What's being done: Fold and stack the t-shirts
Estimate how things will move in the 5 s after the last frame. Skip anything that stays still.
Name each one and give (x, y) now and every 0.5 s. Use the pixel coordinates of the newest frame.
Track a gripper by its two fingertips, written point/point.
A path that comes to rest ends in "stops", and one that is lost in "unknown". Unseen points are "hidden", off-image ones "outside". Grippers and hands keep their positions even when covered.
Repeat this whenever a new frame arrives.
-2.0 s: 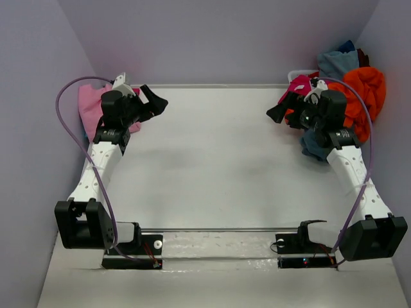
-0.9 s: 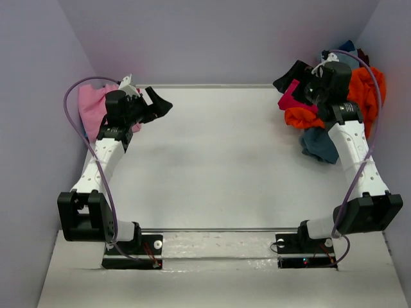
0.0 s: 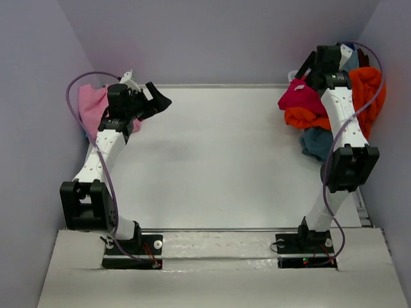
crimson t-shirt: (304, 96) (304, 96) (304, 96) (304, 96) (306, 99) (311, 106) (317, 106) (325, 106) (326, 109) (323, 112) (316, 117)
orange t-shirt: (348, 104) (348, 104) (348, 105) (348, 105) (346, 105) (341, 107) (341, 106) (338, 110) (335, 112) stops
left gripper: (150, 82)/(171, 101) (152, 84)/(173, 104) (153, 85)/(173, 105) (153, 85)/(173, 105) (154, 85)/(174, 105) (157, 86)/(177, 107) (158, 87)/(178, 108) (160, 88)/(180, 109) (162, 88)/(181, 109) (165, 89)/(184, 111) (168, 90)/(186, 113)
right gripper: (296, 77)/(310, 85) (314, 79)/(326, 88) (323, 83)/(333, 94) (325, 88)/(331, 94) (328, 91)/(332, 95) (335, 92)/(337, 95) (336, 78)/(338, 81) (352, 77)/(354, 81) (350, 81)/(356, 89) (339, 80)/(351, 92) (326, 87)/(341, 101)

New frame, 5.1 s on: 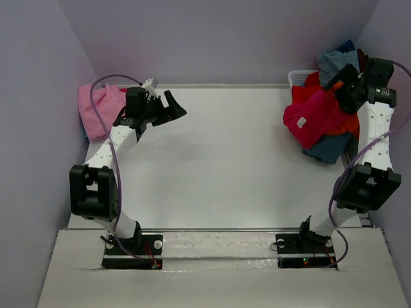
crimson t-shirt: (315, 118) (318, 114) (329, 104) (347, 105) (338, 116) (338, 117) (335, 117) (330, 117) (320, 113) (294, 100) (256, 121)
orange t-shirt: (335, 113) (334, 112) (334, 110) (337, 110) (337, 111) (337, 111) (338, 111) (339, 111) (341, 111) (344, 113) (345, 114)
left gripper: (168, 90)/(186, 113) (168, 91)/(186, 114) (170, 93)/(187, 115) (173, 94)/(190, 117) (176, 94)/(192, 117) (179, 94)/(195, 117) (180, 94)/(195, 118) (180, 95)/(195, 118) (180, 96)/(195, 120) (184, 98)/(198, 121) (179, 90)/(195, 112)
right gripper: (324, 88)/(338, 103) (333, 83)/(342, 93) (355, 74)/(358, 79) (376, 79)/(378, 83) (358, 88)/(363, 95) (355, 79)/(366, 92) (336, 99)/(348, 110) (321, 107)/(331, 116) (317, 105)/(319, 109) (294, 75)/(298, 78) (256, 93)/(259, 95)

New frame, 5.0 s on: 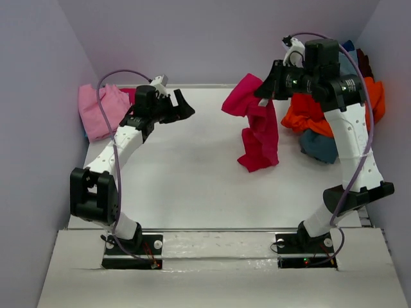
crimson t-shirt: (256, 121) (228, 137) (215, 147) (223, 156) (229, 164) stops
left gripper: (179, 90)/(195, 112) (155, 82)/(178, 94) (129, 80)/(158, 82) (135, 81)/(161, 86) (142, 87)/(166, 95) (157, 107)/(180, 120) (172, 127)/(194, 145) (184, 137)/(204, 157) (196, 148)/(214, 170) stops
right gripper: (256, 93)/(259, 96) (219, 117)/(223, 120) (208, 127)/(215, 128) (212, 123)/(226, 122) (216, 125)/(233, 122) (215, 148)/(229, 147) (213, 172)/(226, 171) (218, 173)/(230, 172) (227, 158)/(240, 159) (230, 158)/(238, 159) (231, 159)/(235, 159)

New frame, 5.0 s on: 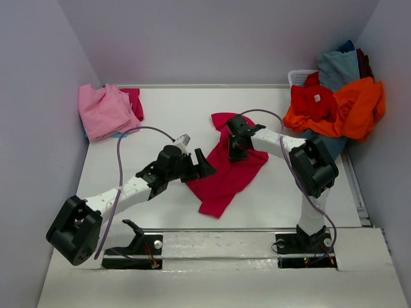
crimson t-shirt: (229, 164) (231, 152) (242, 140) (266, 145) (218, 136) (205, 138) (206, 145) (208, 148) (217, 136) (215, 153) (215, 157)
left gripper: (199, 149)/(216, 171) (198, 147)/(215, 168) (196, 145)/(213, 165) (190, 142)/(210, 160) (177, 138)/(201, 151) (176, 139)/(198, 151) (175, 138)/(197, 150) (175, 138)/(197, 151) (180, 138)/(200, 153) (184, 138)/(203, 154) (191, 125)/(206, 144)
right gripper: (232, 160)/(235, 160) (242, 128)/(244, 129) (261, 93)/(263, 95) (266, 89)/(268, 92) (225, 100)/(228, 103) (235, 86)/(237, 90) (231, 86)/(233, 89) (225, 86)/(227, 89) (213, 94)/(219, 96) (212, 118)/(227, 120) (217, 120)/(229, 121)

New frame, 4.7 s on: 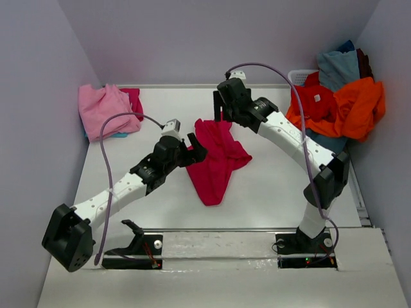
crimson t-shirt: (215, 157) (215, 157) (215, 157) (215, 157) (215, 157) (215, 157) (215, 157) (213, 146) (212, 136) (211, 126) (211, 111)
left gripper: (191, 133)/(207, 151) (190, 117)/(206, 137) (198, 104)/(213, 126) (194, 99)/(208, 121) (194, 105)/(204, 121) (196, 117)/(201, 123) (196, 123)/(198, 124) (183, 109)/(184, 112) (170, 96)/(171, 99) (157, 83)/(158, 86) (145, 69)/(145, 72)
right gripper: (217, 121)/(231, 122) (217, 120)/(227, 120) (216, 124)/(227, 125) (218, 130)/(229, 130) (220, 132)/(229, 132) (223, 132)/(228, 132) (225, 130)/(229, 130) (236, 121)/(239, 122) (247, 112)/(249, 114) (258, 103)/(259, 106) (277, 91)/(279, 94)

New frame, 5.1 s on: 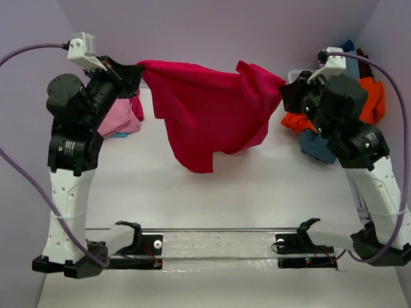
crimson t-shirt: (211, 108) (210, 114) (217, 125) (216, 139) (203, 142) (211, 153) (211, 164) stops
left gripper: (143, 66)/(143, 70) (132, 71)/(132, 75) (121, 82)/(121, 86) (107, 90)/(108, 94) (117, 69)/(118, 73) (156, 88)/(157, 93) (160, 71)/(172, 97) (163, 88)/(177, 112) (177, 117)/(192, 140) (184, 135)/(198, 157) (184, 144)/(198, 166)
right gripper: (281, 88)/(283, 92) (288, 91)/(290, 94) (307, 97)/(308, 101) (319, 104)/(320, 108) (283, 87)/(285, 91) (244, 98)/(246, 101) (224, 113)/(239, 112) (223, 126)/(241, 127) (225, 147)/(246, 148) (230, 164)/(250, 166) (232, 173)/(252, 176)

